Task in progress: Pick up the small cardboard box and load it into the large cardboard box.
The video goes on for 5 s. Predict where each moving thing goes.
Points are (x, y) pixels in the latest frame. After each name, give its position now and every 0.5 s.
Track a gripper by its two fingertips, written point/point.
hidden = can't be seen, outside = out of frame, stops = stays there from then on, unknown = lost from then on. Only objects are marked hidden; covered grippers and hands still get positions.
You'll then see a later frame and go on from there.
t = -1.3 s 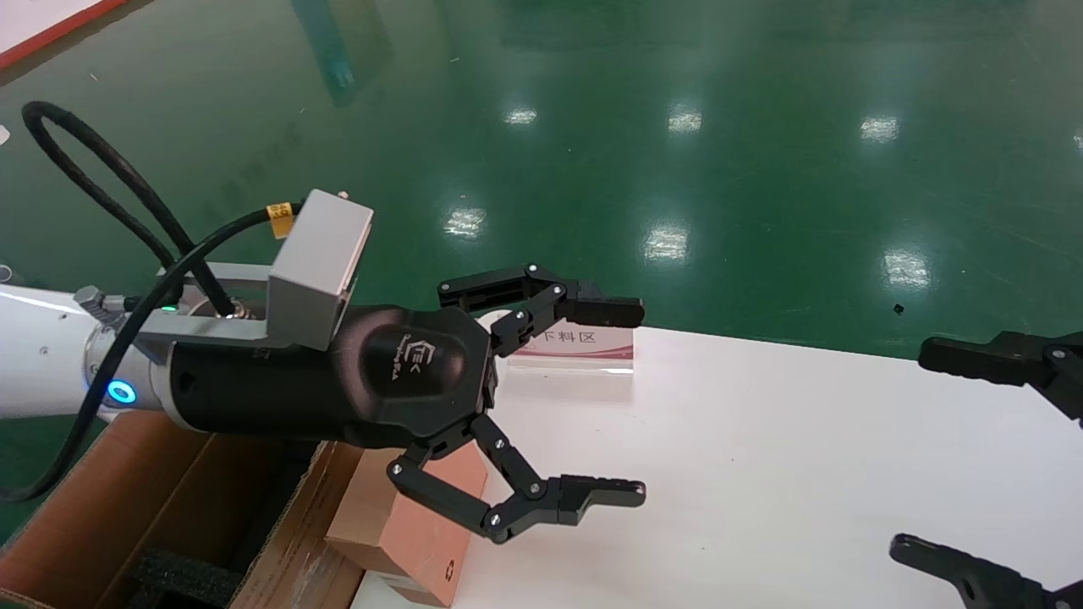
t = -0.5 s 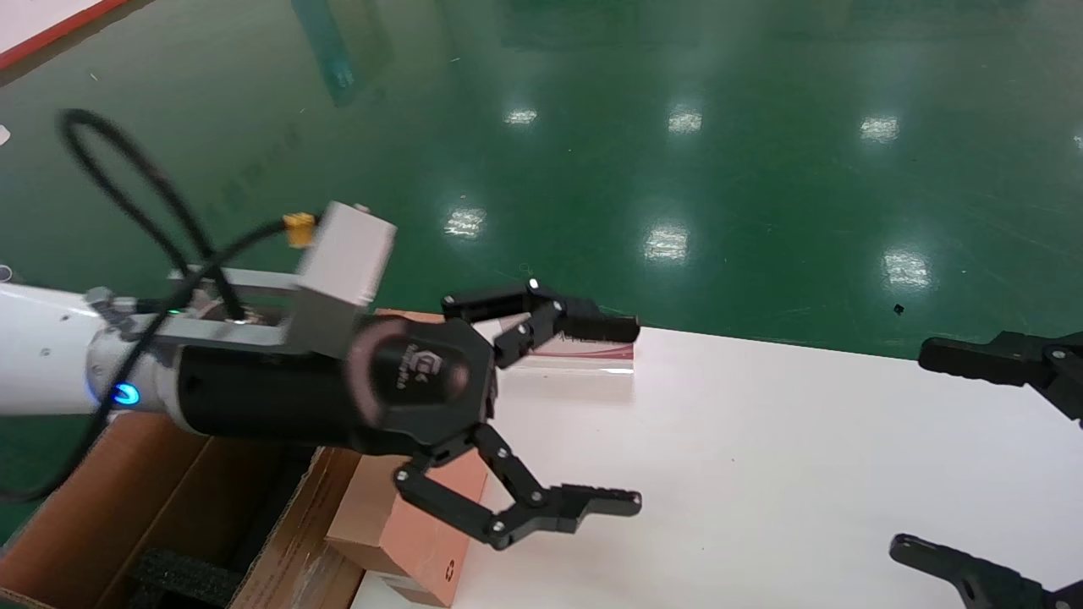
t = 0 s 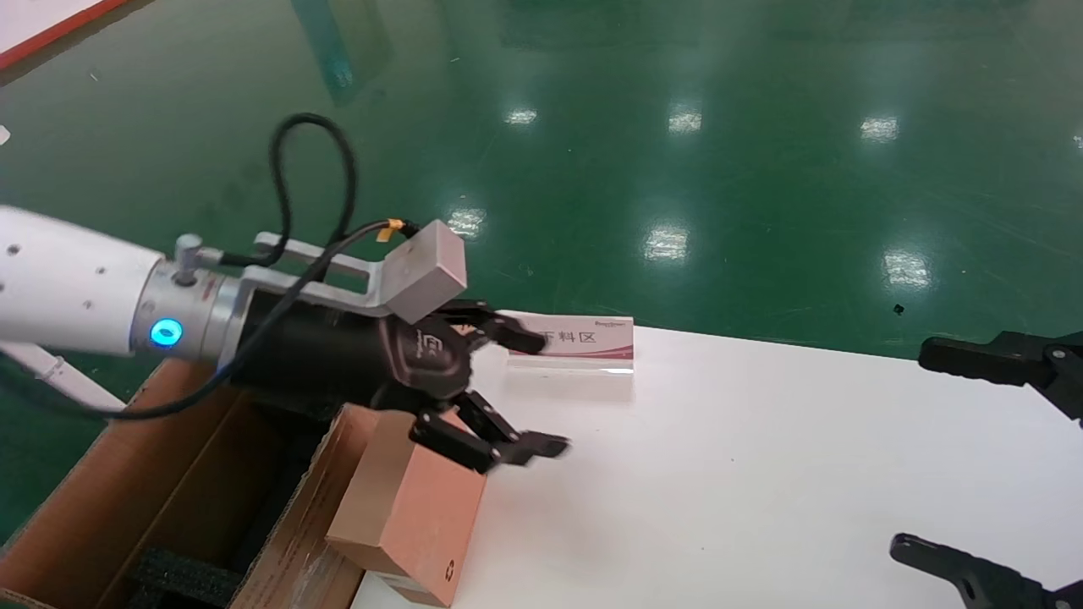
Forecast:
small cardboard box: (411, 491) (411, 491) (411, 491) (411, 491) (411, 491) (411, 491) (409, 490) (408, 489) (405, 489) (398, 487) (345, 439)
robot's left gripper: (562, 459)/(554, 371) (508, 407)/(484, 345) (485, 422)/(457, 363) (456, 444)/(426, 385) (419, 457)/(385, 400) (413, 480)/(377, 423) (413, 491)/(377, 436) (412, 492)/(376, 437) (411, 489)/(379, 441) (408, 475)/(388, 444) (391, 335)/(378, 319)
robot's right gripper: (903, 555)/(922, 350) (903, 555)/(922, 350) (903, 555)/(922, 350) (903, 555)/(922, 350) (903, 555)/(922, 350) (903, 555)/(922, 350) (903, 555)/(922, 350) (903, 554)/(922, 350) (894, 539)/(912, 357) (873, 494)/(886, 382) (865, 451)/(869, 413)

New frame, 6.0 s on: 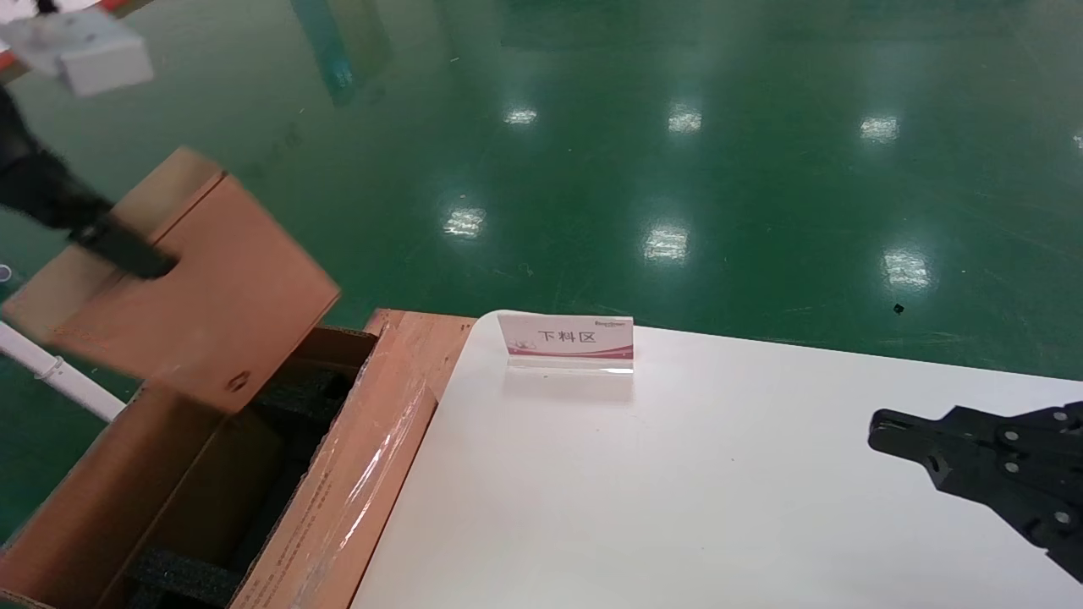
small cardboard box: (179, 283) (127, 397) (145, 436) (152, 457) (135, 463) (128, 458) (132, 448) (137, 443) (144, 435) (154, 443) (160, 460)
robot's left gripper: (178, 275)/(162, 257) (122, 379)/(106, 363) (164, 411)/(149, 398) (157, 442)/(141, 430) (142, 443)/(125, 430) (147, 426)/(130, 414) (153, 419)/(136, 407) (150, 421)/(134, 410) (153, 411)/(139, 402) (159, 418)/(146, 409) (164, 435)/(150, 427)
robot's right gripper: (865, 437)/(866, 427) (864, 448)/(869, 416) (871, 490)/(884, 385) (892, 537)/(910, 358) (903, 554)/(922, 351) stops

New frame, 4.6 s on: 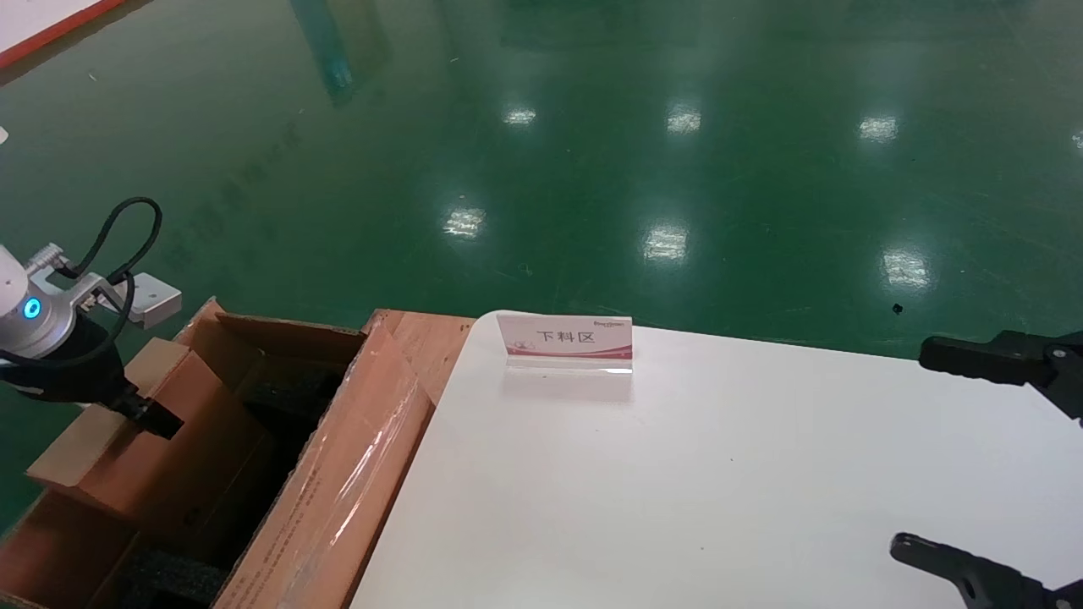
small cardboard box: (156, 445) (161, 463) (164, 472) (201, 478) (240, 513) stops
robot's left gripper: (160, 421)/(146, 412) (164, 440)/(151, 432) (167, 454)/(153, 446) (169, 457)/(145, 442) (224, 417)/(185, 385) (314, 328)/(273, 283) (387, 325)/(351, 276) (506, 391)/(483, 330) (608, 457)/(595, 373) (660, 497)/(658, 373) (635, 498)/(639, 343)

